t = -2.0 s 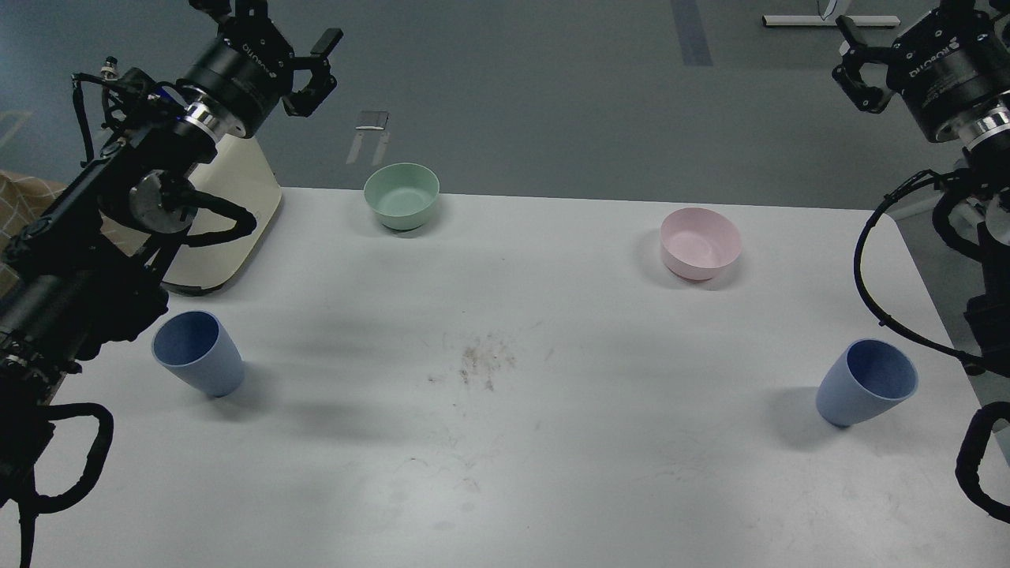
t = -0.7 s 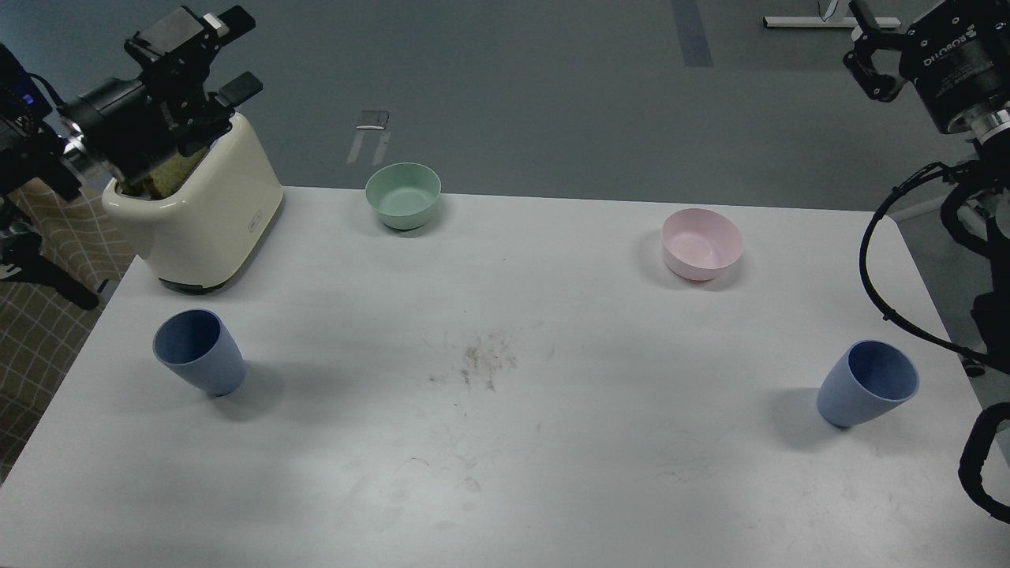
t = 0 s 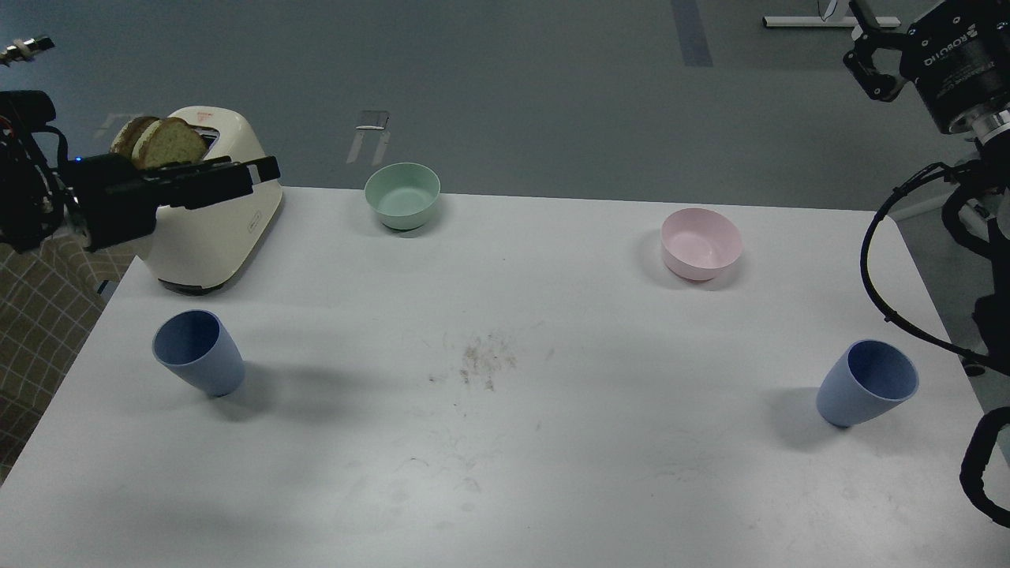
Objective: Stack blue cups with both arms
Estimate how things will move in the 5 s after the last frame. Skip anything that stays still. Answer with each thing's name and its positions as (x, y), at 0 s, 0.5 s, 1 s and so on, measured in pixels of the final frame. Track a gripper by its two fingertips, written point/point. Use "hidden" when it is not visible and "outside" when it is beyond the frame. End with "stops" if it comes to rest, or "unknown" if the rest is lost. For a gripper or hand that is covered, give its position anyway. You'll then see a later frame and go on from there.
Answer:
blue cup: (199, 353) (199, 353) (199, 353) (200, 353) (202, 353) (203, 353) (215, 292) (382, 270) (500, 307) (517, 327) (510, 327)
robot's left gripper: (279, 178)/(236, 173) (281, 225)/(235, 206) (261, 257)/(215, 232) (183, 307)/(133, 279) (184, 322)/(153, 306) (185, 327)/(180, 325) (187, 270)/(187, 270) (370, 226)/(370, 226) (500, 276)/(500, 276) (511, 297)/(508, 292) (518, 292)/(485, 253)
robot's right gripper: outside outside outside/(879, 47) outside/(887, 53) outside/(888, 52) outside/(888, 55) (1005, 8)/(907, 72) outside/(1008, 116) outside outside outside

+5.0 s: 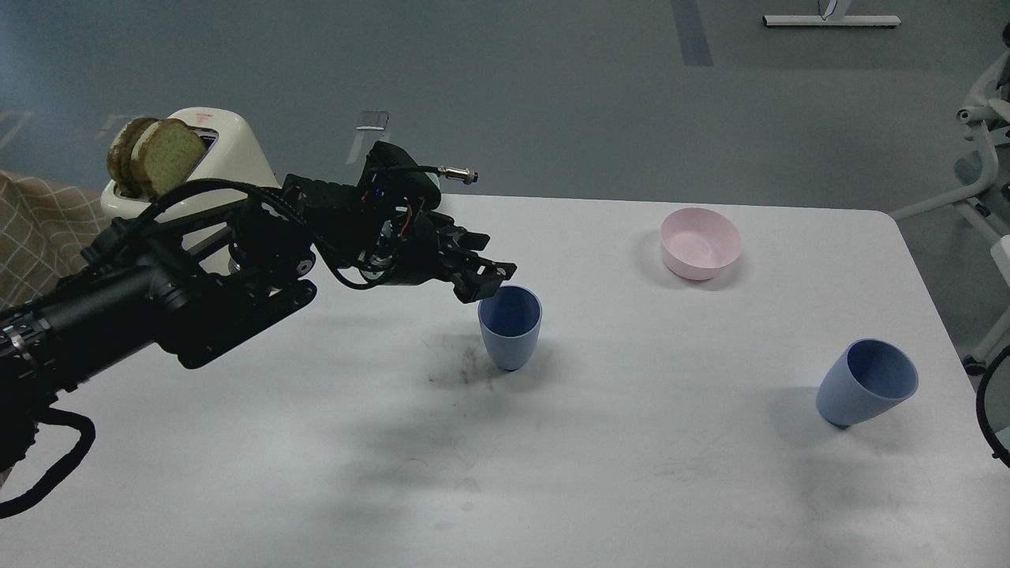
blue cup: (865, 383) (865, 383) (865, 383) (865, 383) (865, 383) (862, 383) (857, 357) (804, 144) (542, 199) (532, 264) (526, 269)
robot's left gripper: (516, 284)/(481, 244) (417, 41)/(380, 60) outside outside/(195, 14) outside/(198, 9) outside/(218, 5) stops
robot's right gripper: outside outside outside (908, 237)/(976, 235) (855, 343)/(918, 331) (867, 354)/(889, 351) (882, 340)/(882, 340) (855, 104)/(855, 104) (541, 189)/(541, 189) (547, 228)/(547, 228) (539, 241)/(539, 241)

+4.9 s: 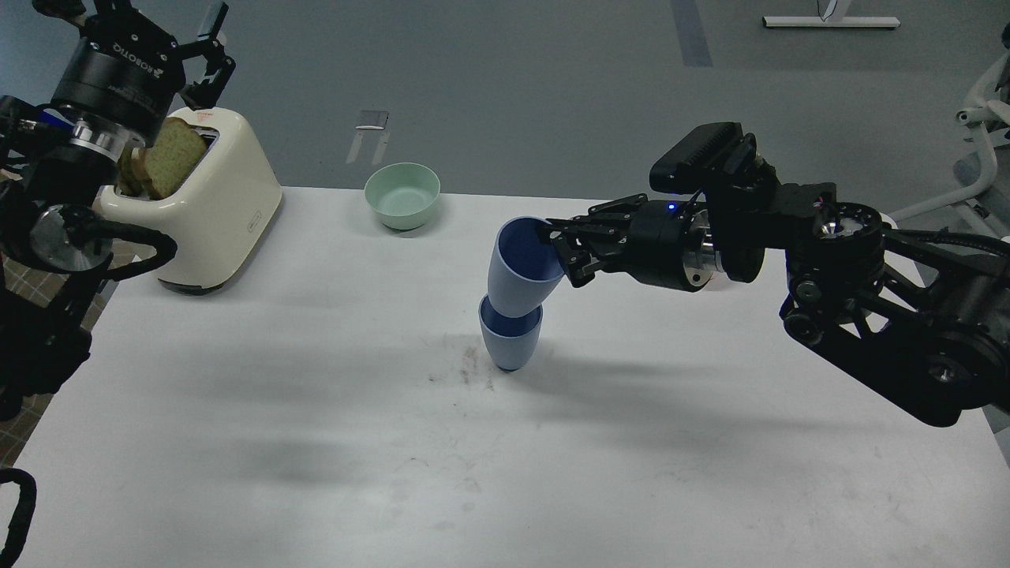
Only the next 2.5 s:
blue cup: (526, 267) (526, 279) (524, 286) (517, 292) (510, 298) (516, 310)
robot's right gripper: (539, 234)/(539, 234) (539, 245)/(539, 245) (526, 262)/(549, 245) (511, 272)/(559, 236) outside outside

